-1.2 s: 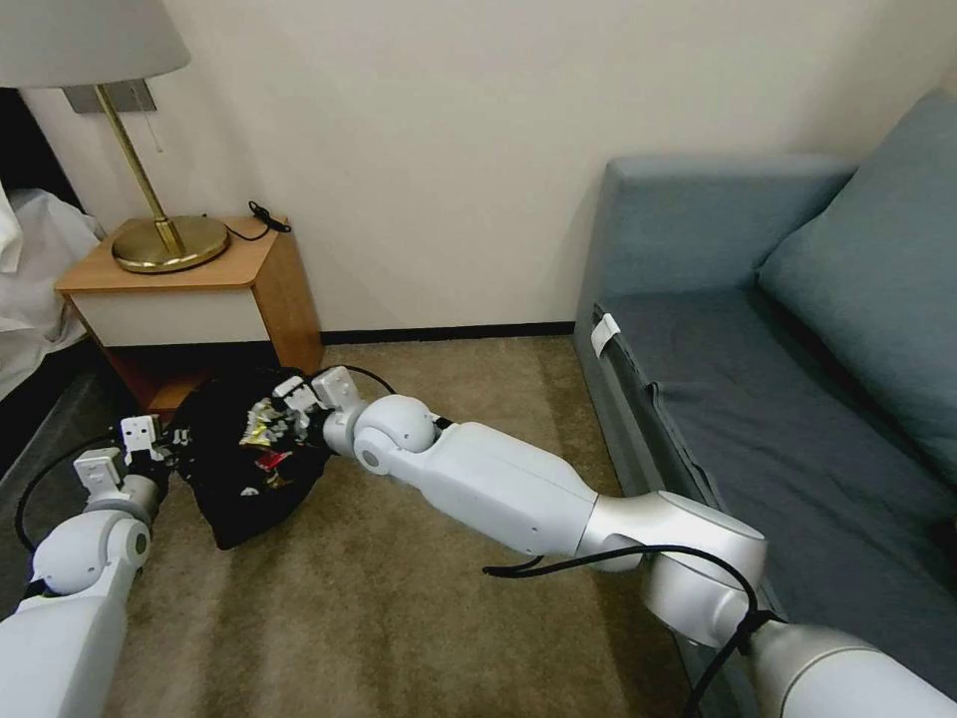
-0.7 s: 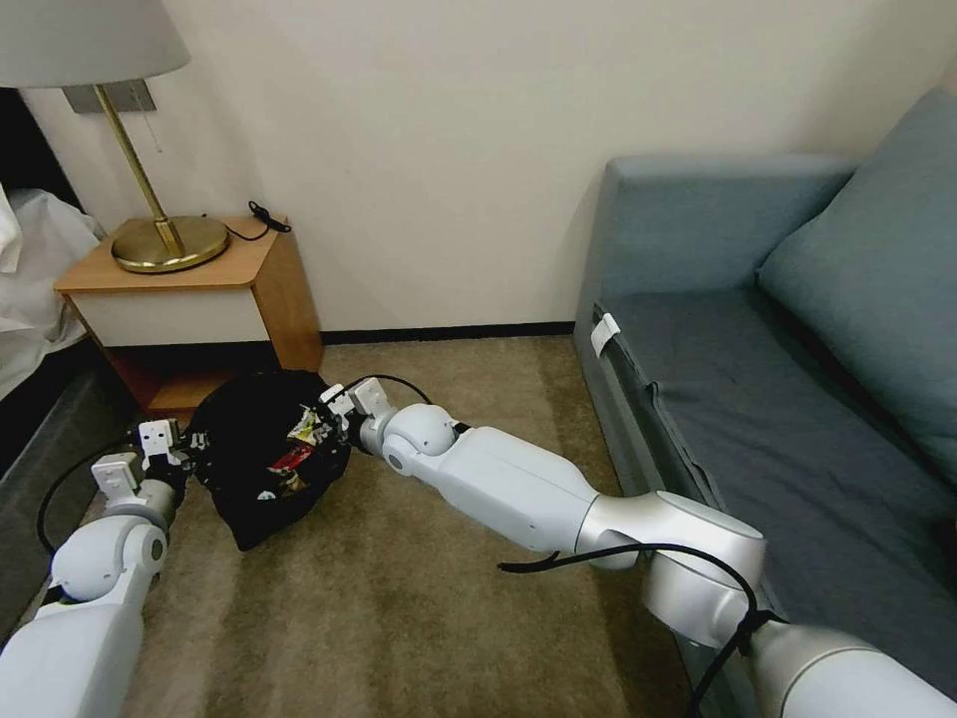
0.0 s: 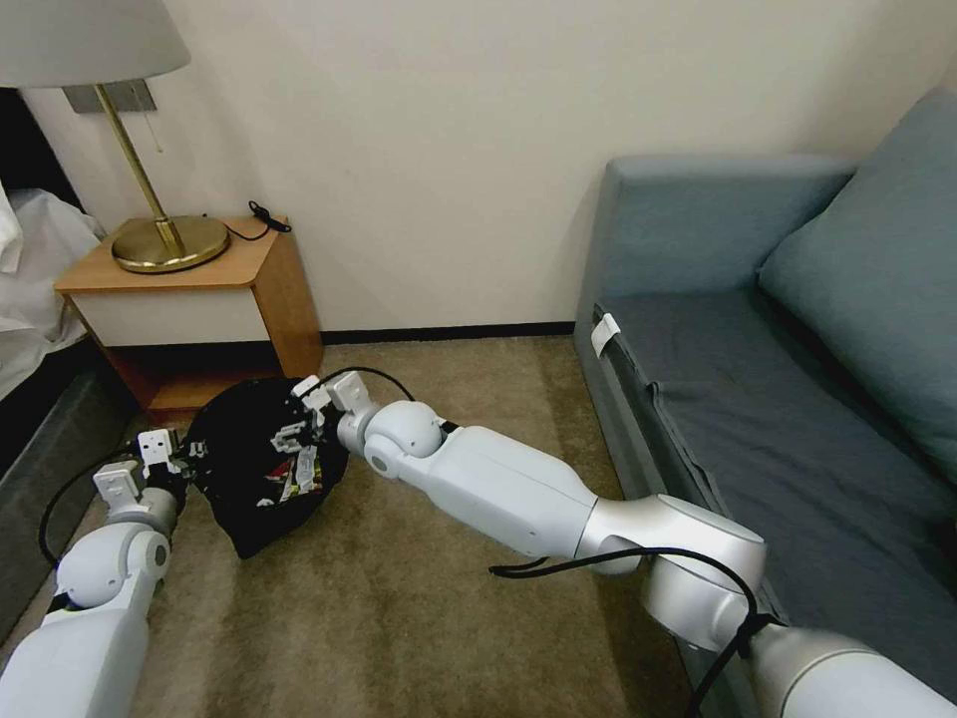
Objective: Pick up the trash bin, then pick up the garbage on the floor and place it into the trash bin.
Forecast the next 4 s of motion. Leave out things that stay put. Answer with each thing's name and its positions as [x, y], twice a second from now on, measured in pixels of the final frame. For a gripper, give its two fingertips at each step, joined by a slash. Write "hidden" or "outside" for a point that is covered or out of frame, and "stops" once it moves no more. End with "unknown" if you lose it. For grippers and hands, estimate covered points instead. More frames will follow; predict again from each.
trash bin with black liner: [266, 464] [259, 465] [238, 476] [230, 486] stops
silver and yellow wrapper: [307, 468] [301, 458] [281, 458] [272, 465] stops
robot's left gripper: [201, 434]/[204, 434] [195, 441]/[197, 439] [164, 479]/[166, 477] [143, 488]/[172, 467] [75, 480]/[145, 451] [153, 415]/[221, 405] [208, 414]/[269, 410] stops
robot's right gripper: [315, 399]/[269, 431] [346, 349]/[295, 373] [384, 339]/[334, 358] [389, 338]/[339, 356] [398, 345]/[349, 360] [449, 357]/[402, 362] [498, 378]/[453, 376] [506, 374]/[462, 370] [506, 373]/[462, 369]

